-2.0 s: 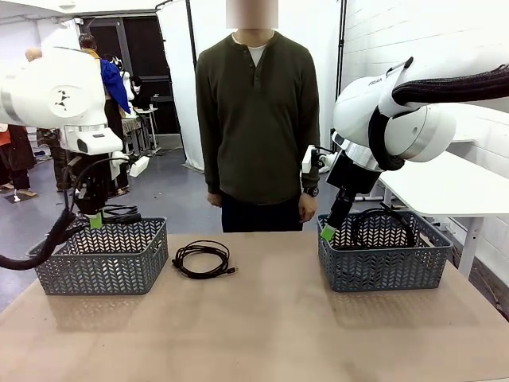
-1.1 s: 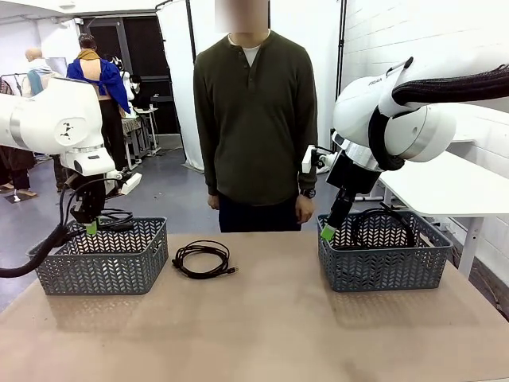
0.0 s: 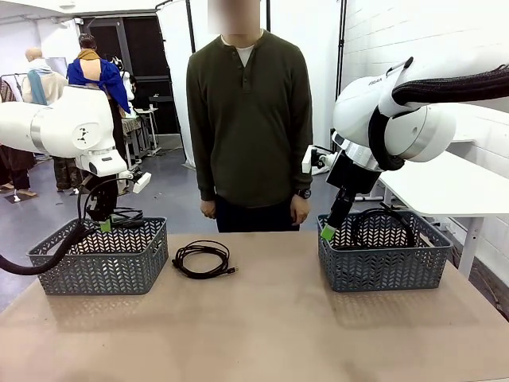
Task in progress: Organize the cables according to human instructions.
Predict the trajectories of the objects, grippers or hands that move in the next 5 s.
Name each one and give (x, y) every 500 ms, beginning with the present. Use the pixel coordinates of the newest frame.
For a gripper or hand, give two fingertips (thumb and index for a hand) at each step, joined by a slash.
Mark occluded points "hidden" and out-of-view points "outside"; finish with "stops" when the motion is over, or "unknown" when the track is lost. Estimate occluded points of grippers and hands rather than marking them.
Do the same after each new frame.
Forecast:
black coiled power cable: (110, 221) (108, 233) (108, 254) (107, 267) stops
hand on the left: (213, 218)/(208, 216) (217, 216)/(212, 215) (218, 216)/(213, 214) (218, 216)/(214, 214) (217, 217)/(212, 215) (216, 218)/(212, 216) (215, 217)/(211, 216) (213, 217)/(208, 216) (212, 220)/(207, 218) (212, 222)/(207, 221) (159, 203)/(148, 208)
robot's left gripper: (106, 230)/(109, 227) (104, 233)/(108, 229) (102, 235)/(112, 224) (101, 233)/(116, 218) (103, 234)/(118, 220) (103, 234)/(118, 220) (116, 231)/(126, 216) (144, 232)/(146, 215) (160, 253)/(158, 234) stops

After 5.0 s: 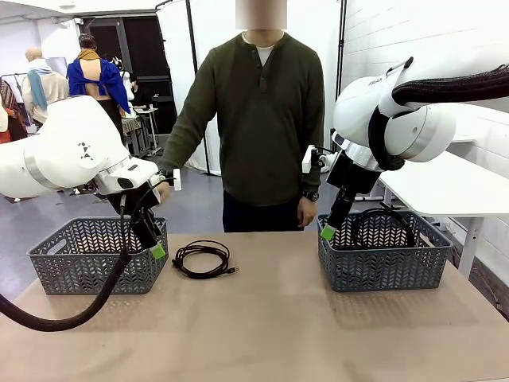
hand on the left: (159, 203)/(148, 208) (156, 201)/(139, 212) (156, 201)/(138, 212) (155, 201)/(137, 213) (155, 201)/(135, 213) (148, 207)/(128, 216) stops
hand on the right: (299, 221)/(299, 227) (314, 216)/(317, 220) (315, 216)/(318, 221) (315, 216)/(318, 221) (316, 216)/(318, 221) (303, 222)/(303, 228) stops
robot's left gripper: (161, 255)/(159, 236) (161, 255)/(159, 236) (161, 255)/(159, 236) (161, 255)/(159, 236) (163, 257)/(164, 236) (175, 255)/(184, 234) (177, 262)/(189, 243) (177, 265)/(189, 246) (178, 265)/(190, 246) (179, 273)/(191, 254) (178, 280)/(190, 261)

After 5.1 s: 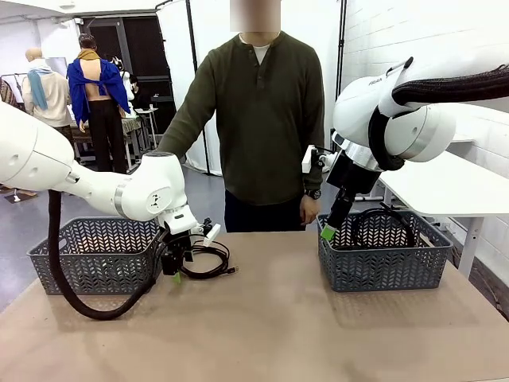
black coiled USB cable: (203, 260) (203, 260) (203, 260) (203, 260) (203, 260) (200, 261) (199, 258) (207, 236) (196, 213) (171, 189) (142, 193)
hand on the left: (147, 208)/(128, 216) (147, 208)/(128, 216) (147, 208)/(128, 216) (147, 208)/(128, 216) (147, 208)/(128, 216) (147, 208)/(128, 216) (147, 208)/(128, 216) (199, 215)/(191, 218) (221, 219)/(217, 219) stops
robot's left gripper: (177, 281)/(190, 262) (182, 280)/(194, 261) (180, 282)/(193, 264) (179, 284)/(193, 266) (181, 283)/(191, 270) (185, 279)/(189, 274) (191, 274)/(193, 272) (200, 253)/(202, 251) (201, 228)/(202, 225) (167, 203)/(168, 201) (127, 207)/(129, 205)

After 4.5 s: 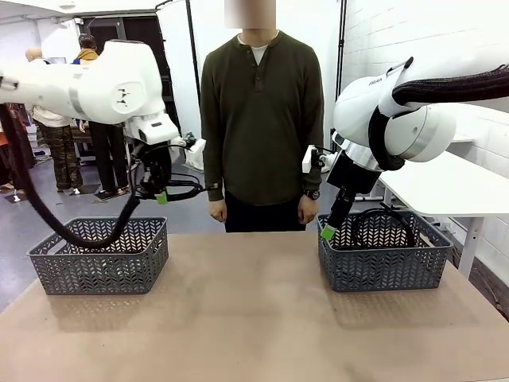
black coiled USB cable: (171, 189) (142, 193) (126, 195) (127, 196) (122, 198) (102, 208) (95, 222) (99, 231) (103, 238) (104, 258) (103, 263)
robot's left gripper: (167, 203)/(168, 201) (127, 207)/(129, 205) (115, 211)/(117, 209) (118, 211)/(120, 208) (115, 212)/(117, 210) (89, 221)/(92, 218) (83, 236)/(85, 234) (92, 248)/(94, 245) (96, 252)/(98, 250) (96, 252)/(101, 244) (92, 242)/(105, 226)

